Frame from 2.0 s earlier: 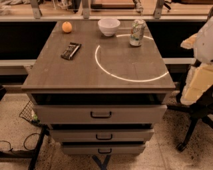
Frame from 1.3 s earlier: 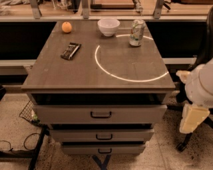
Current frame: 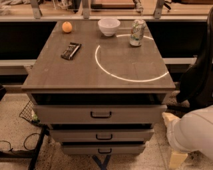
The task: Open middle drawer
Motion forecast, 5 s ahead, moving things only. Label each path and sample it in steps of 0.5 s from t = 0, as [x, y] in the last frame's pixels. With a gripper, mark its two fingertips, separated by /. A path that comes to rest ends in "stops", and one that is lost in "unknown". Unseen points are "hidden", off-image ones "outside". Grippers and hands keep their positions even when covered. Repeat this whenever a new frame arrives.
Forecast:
robot gripper: [163, 114]/[172, 168] [155, 123]/[163, 169] [146, 132]/[153, 169] [137, 138]/[144, 169] [134, 137]/[141, 169] [131, 137]/[137, 169] [123, 136]/[130, 169] [117, 135]/[124, 169] [113, 135]/[120, 169] [108, 134]/[116, 169] [104, 135]/[112, 169]

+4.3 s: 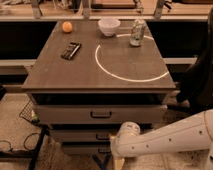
grey drawer with black handle: [102, 134] [102, 134] [102, 134] [102, 135] [102, 138] [102, 139] [102, 139] [102, 140] [102, 141] [102, 142] [102, 144]
robot gripper: [110, 134]/[117, 169] [106, 134]/[113, 169] [103, 136]/[111, 169] [103, 139]/[109, 164] [104, 146]/[106, 151] [104, 148]/[106, 152] [104, 148]/[106, 152] [104, 150]/[106, 154] [105, 152]/[106, 156] [105, 155]/[107, 159] [105, 158]/[107, 162]

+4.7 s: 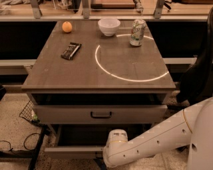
grey drawer with black handle: [102, 142] [102, 144] [102, 146] [102, 147] stops
robot gripper: [105, 155]/[107, 159] [105, 159]/[107, 163] [105, 163]/[107, 166] [106, 165]/[107, 169] [106, 167]/[108, 169] [106, 168]/[108, 169] [107, 168]/[109, 169] [107, 168]/[109, 169] [108, 167]/[109, 169] [111, 161]/[112, 165] [113, 156]/[114, 160]

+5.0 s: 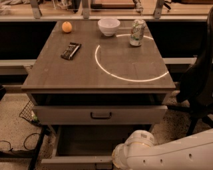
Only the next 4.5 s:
grey drawer with black handle: [102, 148] [102, 148] [102, 148] [102, 148] [102, 148] [102, 150] [102, 152] [102, 155] stops
robot gripper: [113, 156]/[114, 160] [117, 150]/[118, 154] [121, 145]/[123, 149] [125, 143]/[126, 147] [126, 148]/[127, 152] [125, 153]/[127, 157] [125, 158]/[127, 162] [126, 163]/[128, 167] [126, 164]/[128, 169] [126, 165]/[128, 169]

